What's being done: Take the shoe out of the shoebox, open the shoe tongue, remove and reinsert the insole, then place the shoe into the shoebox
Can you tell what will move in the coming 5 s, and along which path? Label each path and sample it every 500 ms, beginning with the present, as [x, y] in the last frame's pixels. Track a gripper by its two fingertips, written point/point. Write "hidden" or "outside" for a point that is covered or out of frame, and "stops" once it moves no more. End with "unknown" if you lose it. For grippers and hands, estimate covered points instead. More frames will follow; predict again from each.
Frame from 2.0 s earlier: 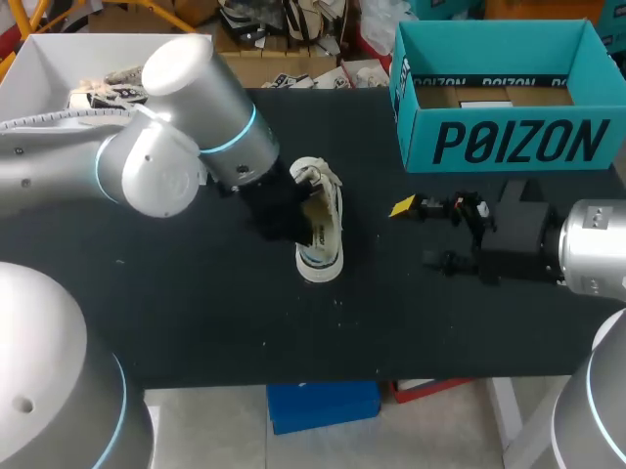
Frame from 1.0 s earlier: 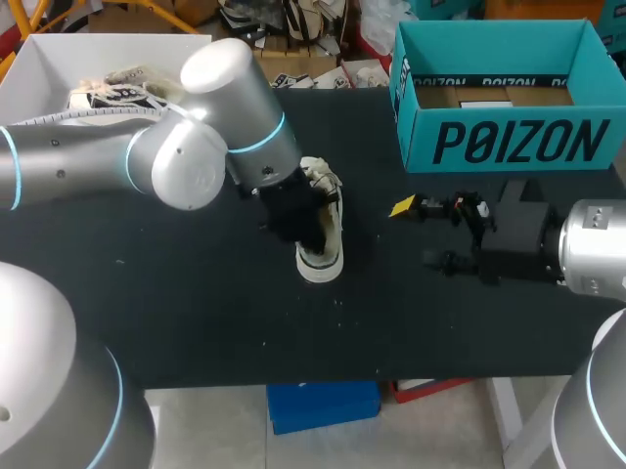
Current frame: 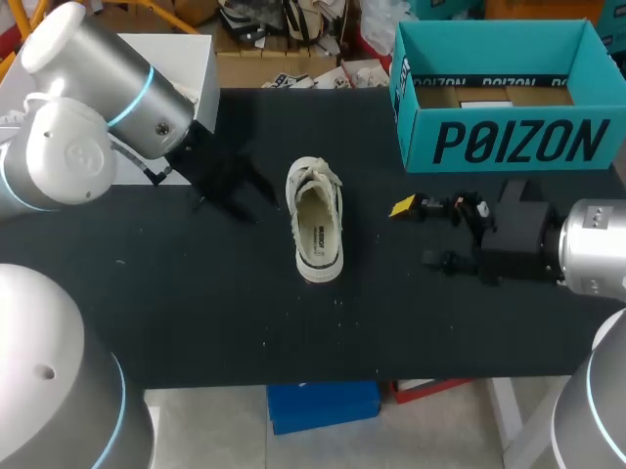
robot's left gripper: [276, 205]/[264, 219] [279, 192]/[247, 233] [255, 177]/[237, 222] [221, 174]/[218, 218] [215, 176]/[213, 220] stops
robot's right gripper: [395, 213]/[417, 254] [395, 213]/[417, 254] [395, 213]/[417, 254] [395, 213]/[417, 254] [395, 213]/[417, 254] [395, 213]/[417, 254] [395, 213]/[417, 254] [394, 217]/[420, 253] [367, 192]/[404, 218] [344, 183]/[389, 204] [333, 172]/[381, 182]

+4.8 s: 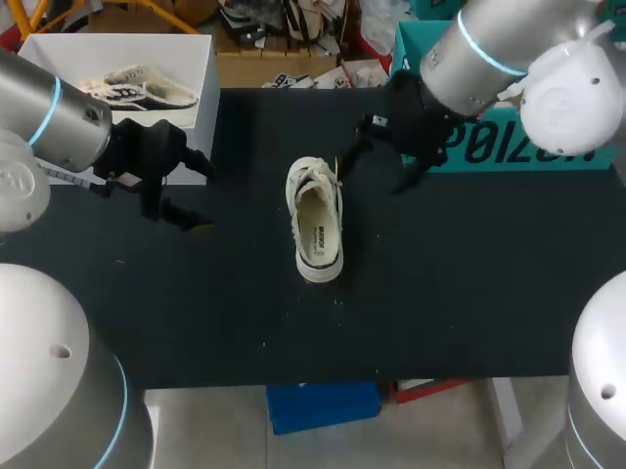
black and cream canvas sneaker: [316, 219] [316, 219] [316, 219] [316, 219] [316, 219] [316, 219] [316, 219] [315, 219] [312, 218] [316, 209] [334, 187]
cream insole: [316, 224] [316, 224] [316, 224] [316, 224] [316, 224] [316, 224] [316, 224] [315, 224] [310, 223] [315, 214] [338, 191]
robot's right gripper: [339, 177]/[386, 190] [326, 175]/[375, 180] [327, 191]/[360, 192] [334, 198]/[355, 198] [333, 200]/[354, 200] [332, 203]/[352, 203] [329, 212]/[349, 211] [323, 221]/[342, 220] [331, 222]/[332, 222] [331, 219]/[332, 219] [356, 186]/[357, 186]

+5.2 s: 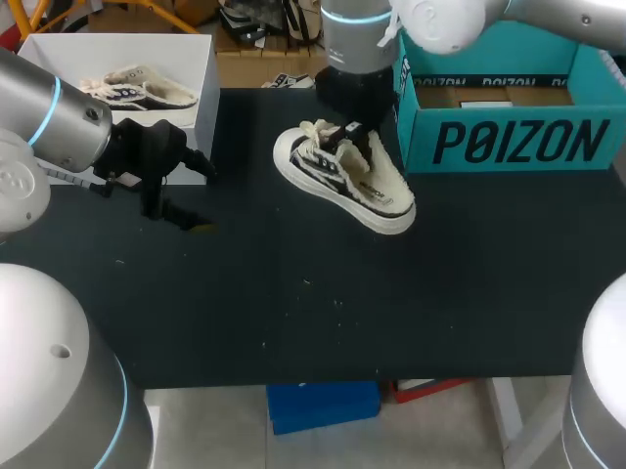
black and cream canvas sneaker: [344, 176] [385, 152] [398, 154] [421, 131] [455, 105] [489, 80] [491, 68] [490, 65] [504, 63] [506, 63] [504, 69]
cream insole: [351, 180] [394, 156] [407, 155] [430, 132] [464, 107] [497, 82] [499, 71] [498, 68] [511, 66] [512, 67] [509, 74]
robot's right gripper: [365, 169]/[366, 169] [398, 136]/[399, 135] [399, 139]/[398, 138] [424, 109]/[424, 108] [468, 84]/[468, 83] [492, 61]/[491, 60] [494, 52]/[494, 51] [494, 49]/[493, 48] [507, 47]/[506, 46] [511, 49]/[511, 49] [509, 56]/[509, 55]

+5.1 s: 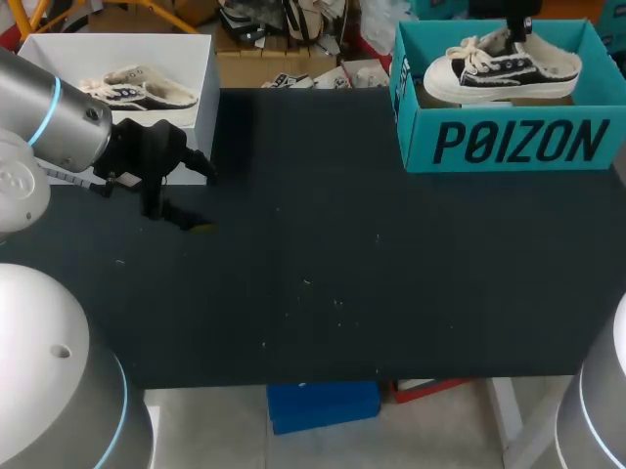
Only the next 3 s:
black and cream canvas sneaker: [503, 70] [499, 84] [497, 97] [494, 111] [492, 120] stops
cream insole: [509, 75] [504, 89] hidden hidden hidden hidden hidden
robot's right gripper: [508, 58]/[507, 57] [502, 74]/[501, 74] [496, 92]/[496, 91] [493, 106]/[493, 105] [489, 116]/[488, 112] [501, 108]/[499, 95] [509, 75]/[509, 65]

